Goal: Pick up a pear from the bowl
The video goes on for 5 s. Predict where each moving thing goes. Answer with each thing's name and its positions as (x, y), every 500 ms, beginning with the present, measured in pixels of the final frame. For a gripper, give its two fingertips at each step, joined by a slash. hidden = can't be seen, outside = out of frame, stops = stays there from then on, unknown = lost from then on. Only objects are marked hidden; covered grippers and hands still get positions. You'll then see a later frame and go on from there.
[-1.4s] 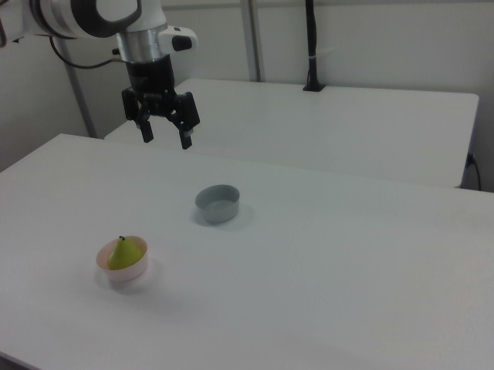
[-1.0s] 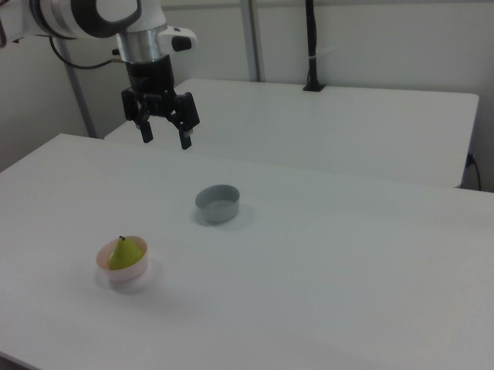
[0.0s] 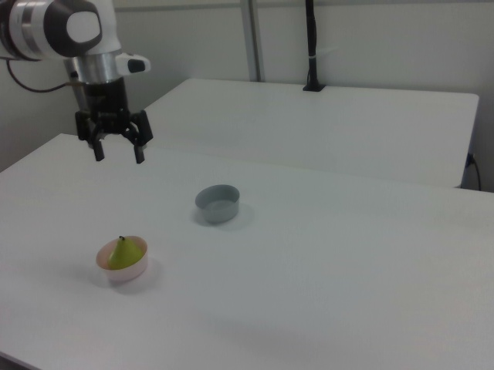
green pear: (125, 257) (125, 257) (125, 257) (125, 257) (125, 256) (125, 256) (124, 256) (123, 252) (120, 235) (117, 218) (155, 242)
gripper: (141, 163)/(104, 161) (130, 203)/(93, 204) (137, 232)/(101, 233) (139, 249)/(106, 252) (137, 251)/(111, 253) (135, 249)/(112, 251) (134, 248)/(112, 250) (131, 247)/(111, 249) (131, 234)/(111, 236) (125, 209)/(105, 210) (171, 218)/(150, 217)

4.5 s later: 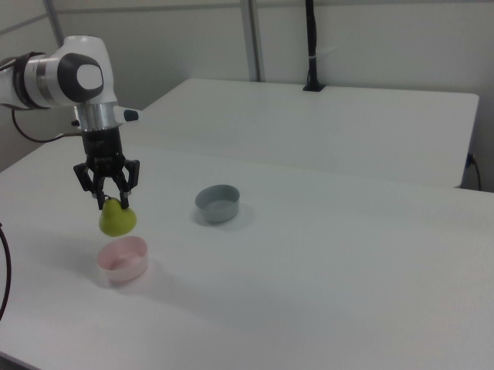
green pear: (117, 218) (155, 242) (192, 266) (220, 283) stops
gripper: (125, 209)/(105, 210) (171, 218)/(151, 217) (217, 252)/(196, 250) (231, 273)/(211, 270) (240, 253)/(203, 249) (192, 192)/(158, 191) (178, 152)/(144, 149) (171, 135)/(137, 131) (165, 138)/(130, 133) stops

